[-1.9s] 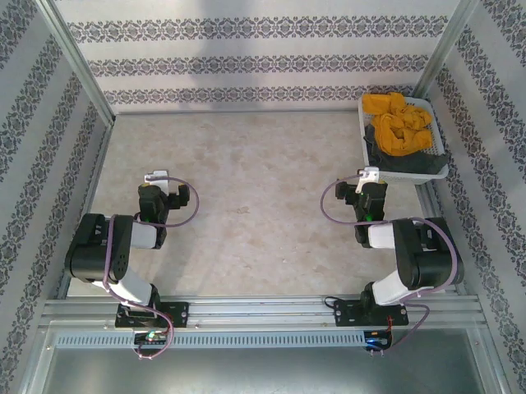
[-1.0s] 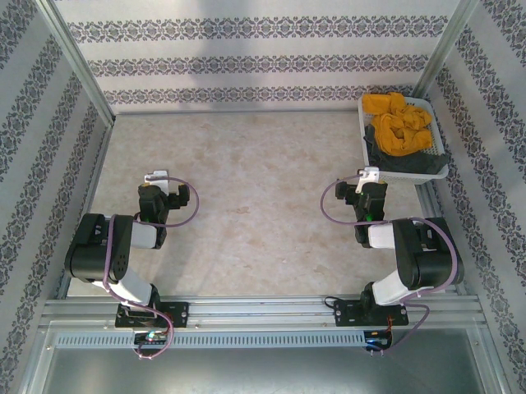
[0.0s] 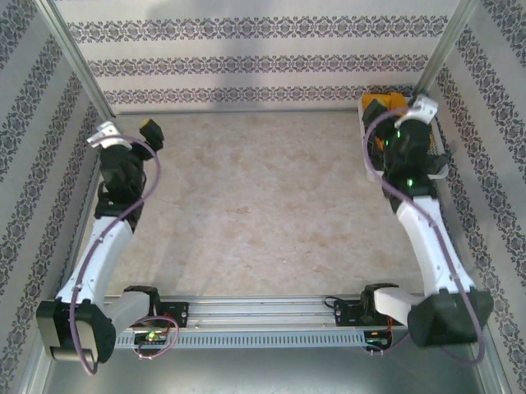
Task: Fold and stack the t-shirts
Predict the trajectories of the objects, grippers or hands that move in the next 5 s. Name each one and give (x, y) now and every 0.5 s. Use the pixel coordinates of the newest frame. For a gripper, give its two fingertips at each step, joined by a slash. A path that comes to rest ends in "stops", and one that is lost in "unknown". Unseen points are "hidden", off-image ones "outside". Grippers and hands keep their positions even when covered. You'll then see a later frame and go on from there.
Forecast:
orange t-shirt: (399, 124) (399, 124) (399, 124) (399, 124) (399, 124) (398, 125) (392, 117) (320, 114) (235, 171) (219, 185) (222, 191)
robot's left gripper: (123, 136)/(151, 121) (210, 145)/(231, 135) (213, 153)/(229, 145) (214, 155)/(230, 148) (214, 157)/(228, 150) (213, 154)/(225, 148) (213, 161)/(224, 156) (199, 163)/(212, 156) (169, 179)/(186, 168) (166, 204)/(177, 189) (182, 184)/(183, 183)
robot's right gripper: (379, 99)/(409, 114) (386, 112)/(408, 128) (380, 128)/(391, 138) (385, 112)/(396, 126) (387, 116)/(394, 129) (389, 127)/(389, 128) (407, 85)/(407, 85) (328, 55)/(329, 55) (242, 186)/(260, 182) (259, 202)/(274, 205) (273, 204)/(273, 204)

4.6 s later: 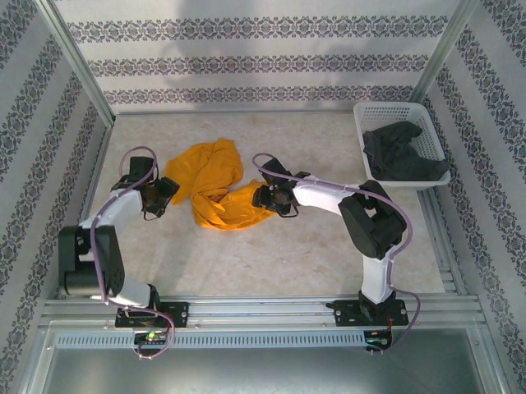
orange t-shirt: (219, 185) (223, 192) (227, 199) (228, 204) (226, 205) (224, 206) (225, 201) (228, 193) (230, 186) stops
robot's left gripper: (167, 204)/(177, 189) (182, 183)/(182, 182) (169, 223)/(169, 222) (164, 206)/(169, 193) (196, 187)/(202, 177) (200, 174)/(200, 174) (202, 159)/(202, 159) (198, 147)/(198, 147) (191, 146)/(195, 132) (181, 175)/(187, 161) (179, 178)/(185, 165)
robot's right gripper: (256, 201)/(271, 206) (281, 202)/(281, 202) (322, 198)/(322, 198) (299, 193)/(313, 198) (279, 200)/(294, 207) (310, 209)/(321, 217) (319, 210)/(329, 218) (325, 182)/(325, 182) (310, 147)/(319, 157) (322, 179)/(325, 186) (318, 179)/(321, 186)

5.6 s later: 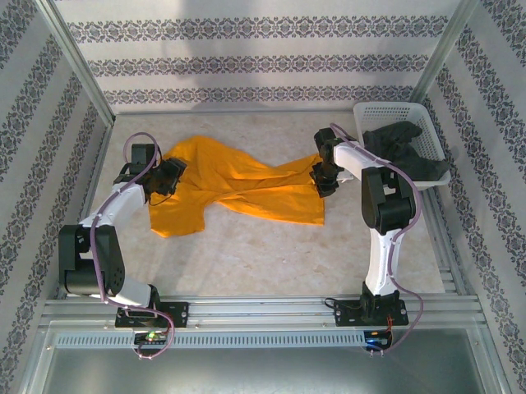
orange t-shirt: (230, 186) (230, 186) (230, 186) (234, 186) (238, 186) (243, 191) stops
robot's left gripper: (180, 178)/(186, 167) (180, 178)/(186, 167) (181, 177)/(186, 167) (182, 180)/(186, 170) (181, 185)/(187, 175) stops
robot's right gripper: (316, 183)/(320, 192) (317, 180)/(320, 189) (318, 185)/(320, 190) (323, 182)/(323, 183) (330, 185)/(331, 185) (327, 218)/(330, 222) (326, 238)/(330, 243) (323, 229)/(326, 236) (322, 236)/(326, 244) (322, 232)/(324, 238) (321, 229)/(324, 237)

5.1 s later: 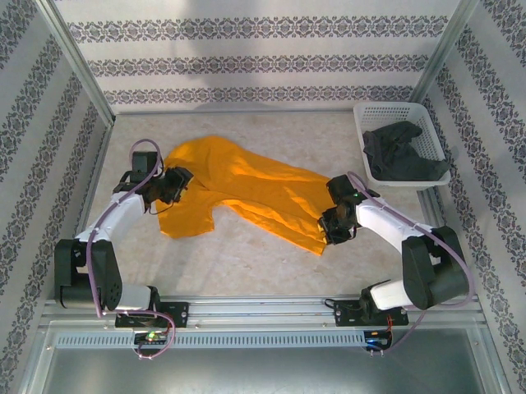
orange t-shirt: (245, 192) (245, 192) (245, 192) (247, 192) (261, 194) (265, 195) (263, 191) (258, 181) (225, 190) (241, 182) (230, 109)
robot's left gripper: (188, 186)/(193, 176) (212, 194)/(218, 186) (214, 193)/(220, 184) (204, 191)/(212, 181) (168, 195)/(176, 185) (172, 212)/(182, 203) (186, 197)/(186, 197) (149, 161)/(150, 161) (123, 153)/(123, 153) (162, 149)/(162, 148) (103, 45)/(103, 45)
robot's right gripper: (321, 229)/(324, 237) (319, 234)/(323, 243) (323, 234)/(325, 238) (330, 222)/(330, 222) (359, 214)/(359, 215) (353, 214)/(354, 214) (348, 205)/(349, 205) (357, 162)/(358, 162) (375, 153)/(376, 153) (330, 129)/(330, 129) (365, 46)/(365, 46)

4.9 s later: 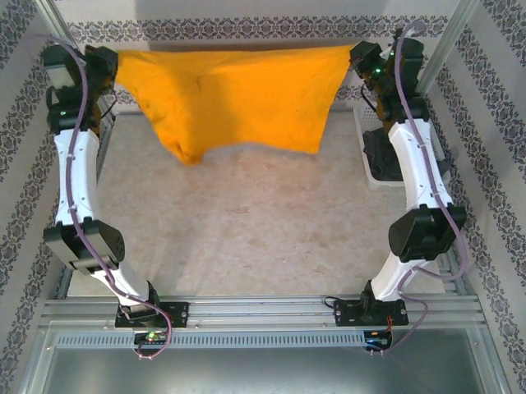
orange t-shirt: (231, 99) (226, 145) (227, 160) (228, 163) (229, 165) (238, 178) (247, 186) (246, 187) (245, 188) stops
robot's left gripper: (113, 50)/(113, 50) (127, 161)/(129, 153) (153, 220)/(158, 208) (190, 216)/(193, 210) (188, 219)/(191, 213) (174, 235)/(177, 228) (170, 242)/(176, 232) (174, 271)/(182, 259) (176, 265)/(176, 265) (167, 265)/(168, 265) (167, 265)/(168, 265)
robot's right gripper: (358, 44)/(358, 44) (354, 144)/(356, 147) (342, 196)/(352, 206) (319, 170)/(325, 175) (310, 167)/(318, 172) (323, 205)/(331, 212) (332, 217)/(342, 226) (345, 225)/(356, 234) (345, 225)/(355, 235) (345, 233)/(353, 242) (344, 237)/(345, 239)

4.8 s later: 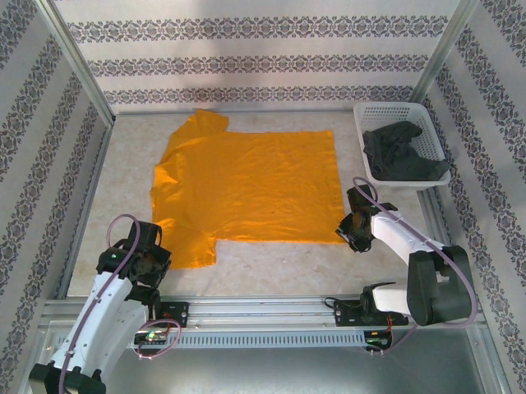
orange t-shirt: (242, 189) (242, 190) (247, 195) (248, 188) (250, 180) (250, 176) stops
robot's left gripper: (167, 265)/(168, 265) (167, 264)/(167, 264) (168, 262)/(168, 262) (181, 215)/(181, 214) (185, 179)/(185, 179) (183, 161)/(183, 161) (185, 153)/(186, 153) (174, 153)/(187, 143) (156, 207)/(163, 196) (149, 207)/(157, 195) (157, 218)/(165, 205)
robot's right gripper: (342, 234)/(349, 241) (345, 237)/(345, 238) (347, 253)/(347, 253) (346, 239)/(346, 240) (347, 212)/(347, 212) (349, 201)/(349, 201) (346, 195)/(346, 195) (343, 184)/(352, 194) (342, 211)/(350, 222) (340, 212)/(347, 222) (340, 217)/(348, 227)

